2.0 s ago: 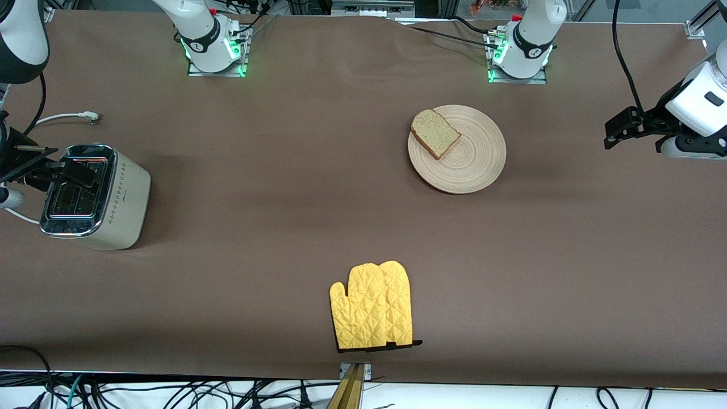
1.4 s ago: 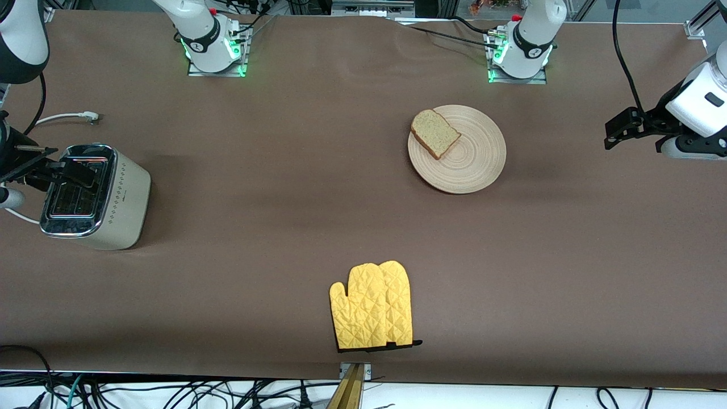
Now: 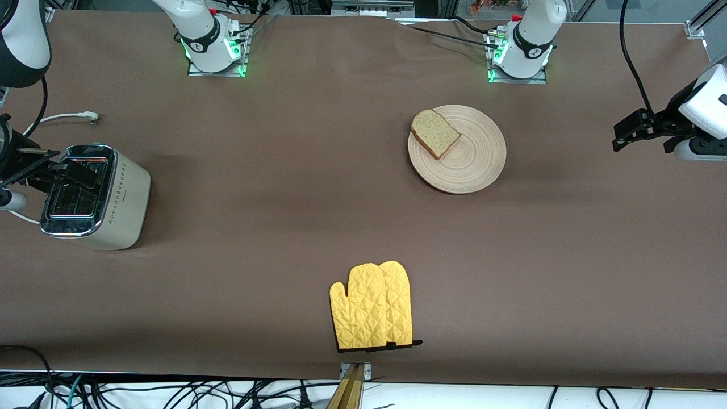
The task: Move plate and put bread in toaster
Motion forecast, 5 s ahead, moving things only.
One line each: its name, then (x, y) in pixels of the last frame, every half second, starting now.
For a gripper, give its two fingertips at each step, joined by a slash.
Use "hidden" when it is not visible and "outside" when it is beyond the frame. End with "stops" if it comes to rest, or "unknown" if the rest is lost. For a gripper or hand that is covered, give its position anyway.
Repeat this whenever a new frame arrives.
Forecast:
round wooden plate: (457, 149) (457, 149) (457, 149) (457, 149) (457, 149) (457, 149) (457, 149) (459, 151) (462, 154) (464, 157) (441, 183)
slice of bread: (435, 133) (435, 133) (435, 133) (435, 133) (435, 133) (435, 133) (435, 133) (438, 136) (440, 140) (442, 142) (417, 172)
robot's left gripper: (616, 147)/(663, 148) (607, 153)/(651, 153) (587, 158)/(626, 159) (590, 165)/(606, 171) (564, 171)/(563, 180) (536, 157)/(533, 168) (502, 150)/(500, 160) (490, 155)/(490, 157) (492, 157)/(492, 159) (502, 164)/(501, 165) (479, 187)/(479, 188)

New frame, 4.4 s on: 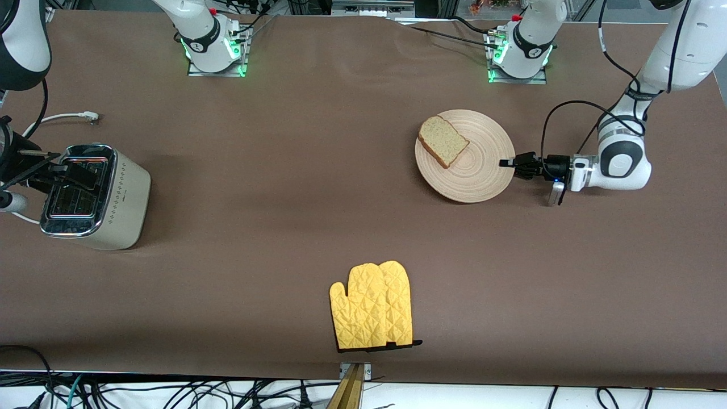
round wooden plate: (465, 156) (446, 178) (398, 215) (364, 209) stops
slice of bread: (443, 141) (422, 166) (372, 215) (341, 211) stops
robot's left gripper: (500, 163)/(500, 164) (485, 182)/(485, 183) (434, 209)/(435, 209) (400, 196)/(401, 196) (397, 195)/(400, 196) (407, 197)/(417, 202) (440, 203)/(452, 209) (471, 217)/(491, 224) (515, 228)/(544, 231) (580, 204)/(622, 203) (604, 151)/(652, 147)
robot's right gripper: (53, 190)/(97, 192) (52, 190)/(96, 192) (52, 190)/(95, 192) (52, 190)/(95, 193) (56, 191)/(99, 194) (69, 196)/(110, 198) (124, 196)/(163, 200) (192, 194)/(227, 202) (239, 203)/(271, 213) (270, 221)/(301, 229) (288, 222)/(319, 227)

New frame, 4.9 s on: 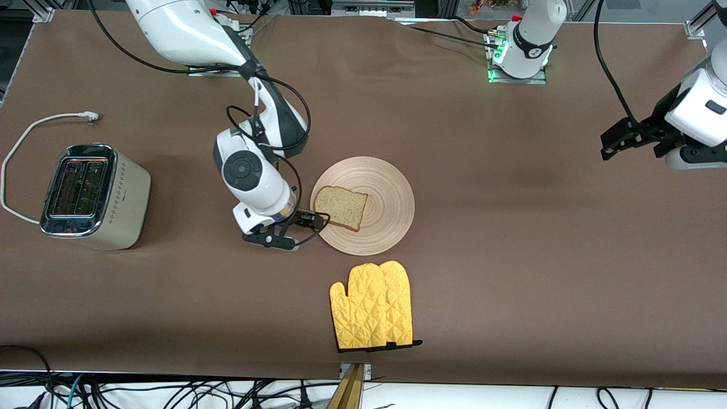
robot's right gripper: (284, 223)/(315, 228) (304, 218)/(334, 221) (308, 215)/(338, 217) (305, 207)/(335, 209) (305, 206)/(335, 208) (308, 204)/(338, 206) (313, 202)/(341, 203) (322, 204)/(332, 204) (326, 204)/(327, 204) (326, 204)/(327, 205) (310, 208)/(311, 208)

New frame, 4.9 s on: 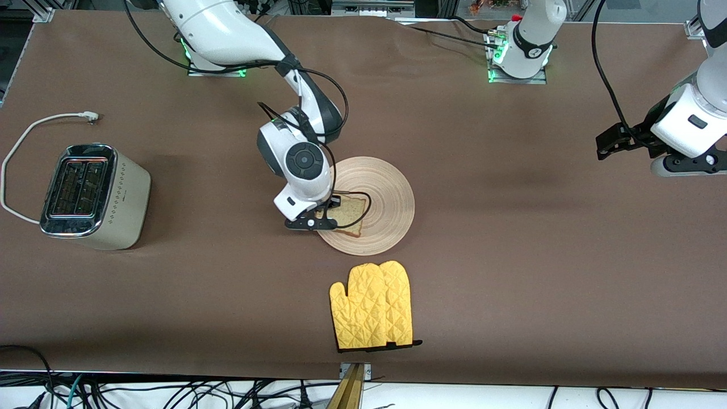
slice of bread: (342, 214) (284, 210) (175, 203) (106, 199) (52, 198) (49, 203) (55, 200) (64, 197) hidden (65, 192) (65, 192)
robot's right gripper: (316, 209)/(317, 209) (263, 196)/(264, 197) (144, 189)/(146, 189) (54, 171)/(56, 171) (2, 175)/(4, 175) (1, 184)/(4, 184) (11, 191)/(13, 191) (25, 197)/(31, 197) (11, 205)/(55, 202) (45, 211)/(89, 208) (84, 210)/(124, 201)

